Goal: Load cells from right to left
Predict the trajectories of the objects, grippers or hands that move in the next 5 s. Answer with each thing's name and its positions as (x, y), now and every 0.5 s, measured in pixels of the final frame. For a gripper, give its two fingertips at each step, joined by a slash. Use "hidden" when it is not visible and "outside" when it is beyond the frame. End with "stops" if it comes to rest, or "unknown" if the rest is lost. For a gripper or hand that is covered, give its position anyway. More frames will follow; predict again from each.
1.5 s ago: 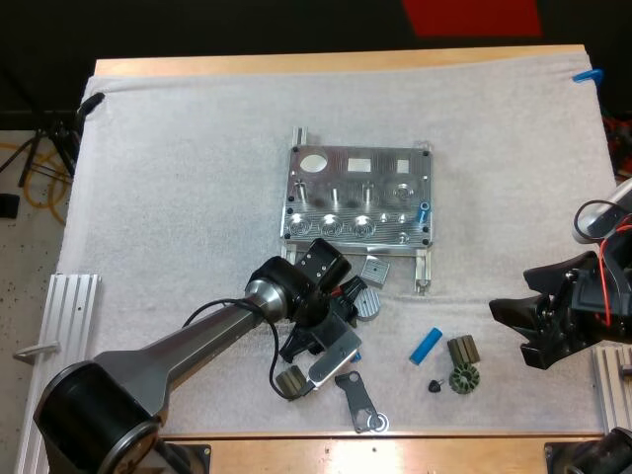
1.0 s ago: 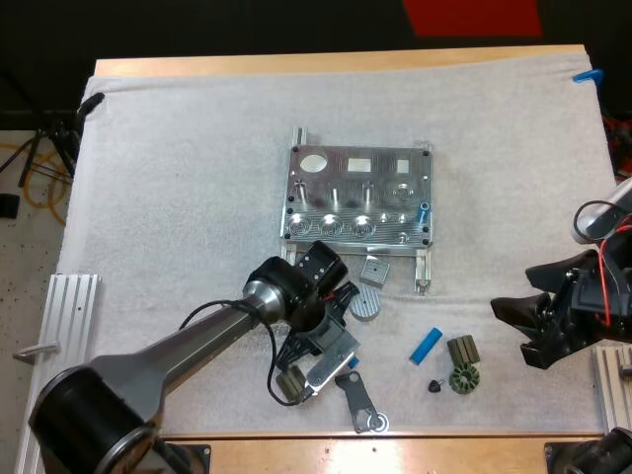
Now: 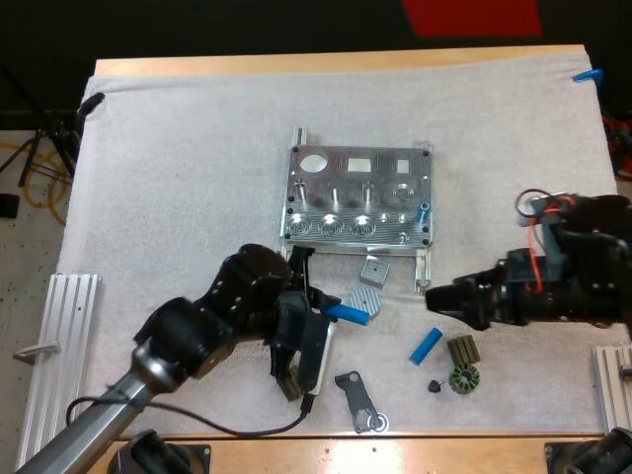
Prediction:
blue cylindrical battery cell: (346, 313) (348, 304) (350, 296) (353, 287) (354, 287) (356, 287) (363, 284) (371, 282) (378, 279) (395, 275) (415, 270)
robot's left gripper: (345, 296)/(345, 312) (347, 283)/(349, 301) (356, 280)/(358, 298) (351, 276)/(354, 293) (352, 272)/(355, 289) (353, 274)/(356, 291) (362, 271)/(364, 288) (362, 270)/(365, 288) (355, 264)/(367, 307) (336, 276)/(358, 312) (297, 287)/(326, 318)
robot's right gripper: (433, 301)/(457, 276) (385, 311)/(405, 287) (359, 308)/(381, 288) (355, 304)/(377, 282) (365, 287)/(389, 265) (361, 294)/(384, 273) (364, 291)/(381, 276) (365, 284)/(373, 274) (374, 282)/(382, 271) (397, 283)/(405, 269) (421, 288)/(428, 274)

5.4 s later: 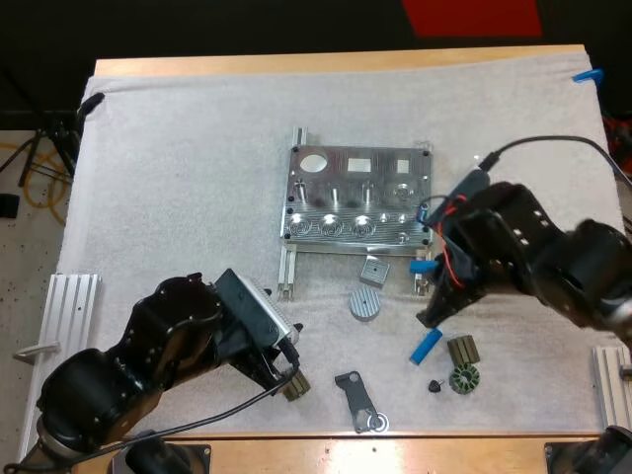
blue cylindrical battery cell: (432, 267) hidden hidden hidden hidden hidden hidden hidden hidden (404, 211) (404, 211)
robot's left gripper: (272, 296)/(305, 324) (263, 307)/(297, 331) (266, 300)/(301, 320) (266, 286)/(302, 306) stops
robot's right gripper: (429, 274)/(436, 259) (417, 240)/(424, 225) (410, 218)/(415, 202) (406, 212)/(410, 197) (410, 211)/(413, 197) (405, 211)/(409, 197) (405, 214)/(409, 201) (406, 213)/(409, 200) (407, 213)/(413, 187) (403, 191)/(410, 163) (404, 184)/(413, 156)

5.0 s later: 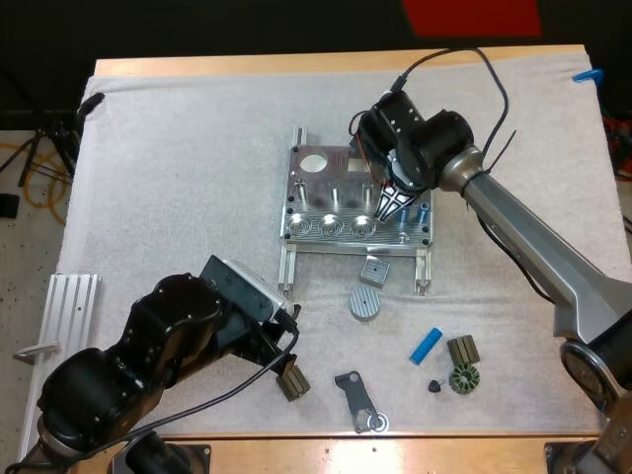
robot's left gripper: (266, 286)/(302, 306) (266, 285)/(301, 310) (277, 291)/(308, 323) (280, 293)/(310, 326) (287, 298)/(315, 331) (344, 324)/(371, 358) (402, 355)/(433, 381) (420, 358)/(451, 381) (429, 349)/(460, 372) (419, 359)/(449, 381) (422, 353)/(452, 375)
robot's right gripper: (404, 184)/(413, 156) (422, 208)/(439, 181) (437, 224)/(461, 197) (470, 252)/(495, 221) (516, 322)/(541, 290) (533, 336)/(559, 304) (553, 325)/(580, 293) stops

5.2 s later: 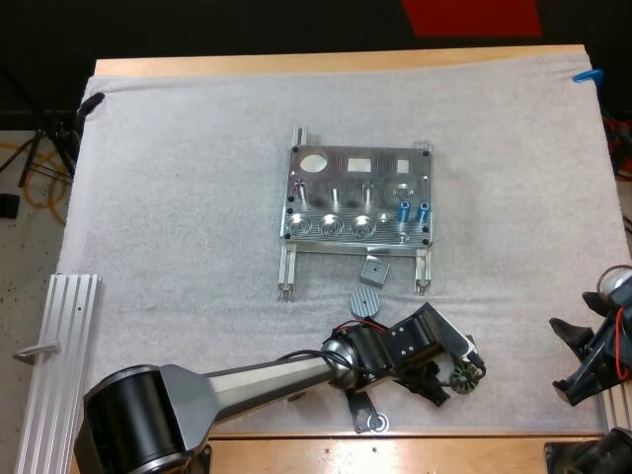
blue cylindrical battery cell: hidden hidden hidden (389, 339) (387, 341) (390, 345) (392, 347) (393, 345) (394, 344) (395, 340) (401, 333)
robot's left gripper: (424, 354)/(450, 372) (431, 357)/(442, 367) (399, 339)/(408, 352) (376, 341)/(383, 357) (371, 341)/(377, 358) (374, 342)/(379, 360) (380, 345)/(384, 363) (383, 342)/(388, 360) (383, 342)/(388, 360) (369, 323)/(390, 377) (313, 300)/(353, 341)
robot's right gripper: (554, 326)/(581, 292) (554, 326)/(580, 292) (549, 329)/(574, 296) (504, 346)/(522, 310) (436, 356)/(447, 324) (415, 354)/(427, 324) (404, 347)/(416, 319) (404, 348)/(411, 328) (405, 342)/(408, 332) (405, 335)/(409, 324) (409, 332)/(414, 321)

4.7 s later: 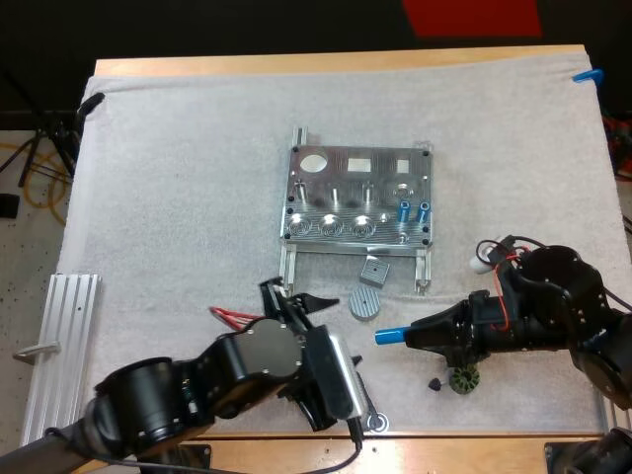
blue cylindrical battery cell: (400, 335) (401, 332) (436, 312) (459, 287) (438, 242) (417, 218) hidden hidden hidden hidden hidden
robot's left gripper: (339, 307)/(367, 359) (303, 301)/(348, 335) (264, 295)/(316, 311) (241, 289)/(292, 302) (239, 288)/(289, 301) (253, 270)/(299, 284) (268, 250)/(312, 271) stops
robot's right gripper: (408, 335)/(413, 323) (410, 332)/(415, 319) (441, 317)/(448, 303) (460, 293)/(469, 278) (436, 243)/(443, 227) (421, 222)/(426, 206) (393, 195)/(398, 180) (386, 192)/(390, 178) (379, 197)/(383, 184) (381, 205)/(385, 192) (381, 205)/(385, 192)

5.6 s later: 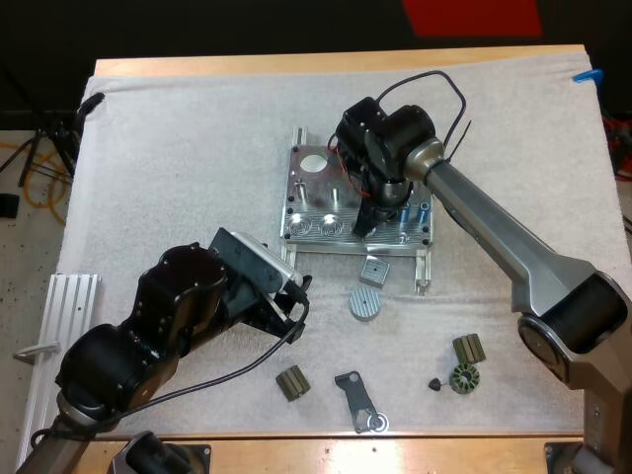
robot's left gripper: (271, 251)/(314, 274) (272, 251)/(314, 275) (272, 251)/(314, 275) (272, 251)/(314, 275) (272, 251)/(314, 275) (272, 250)/(314, 276) (275, 241)/(316, 272) (225, 203)/(269, 229) (173, 184)/(222, 206) (104, 223)/(164, 238) (78, 316)/(139, 325)
robot's right gripper: (383, 207)/(386, 194) (384, 212)/(387, 199) (381, 209)/(385, 196) (378, 211)/(384, 191) (373, 191)/(385, 162) (397, 180)/(415, 150) (446, 159)/(473, 130) (491, 175)/(522, 148) (519, 222)/(554, 196) (555, 262)/(595, 241) (547, 284)/(585, 261)

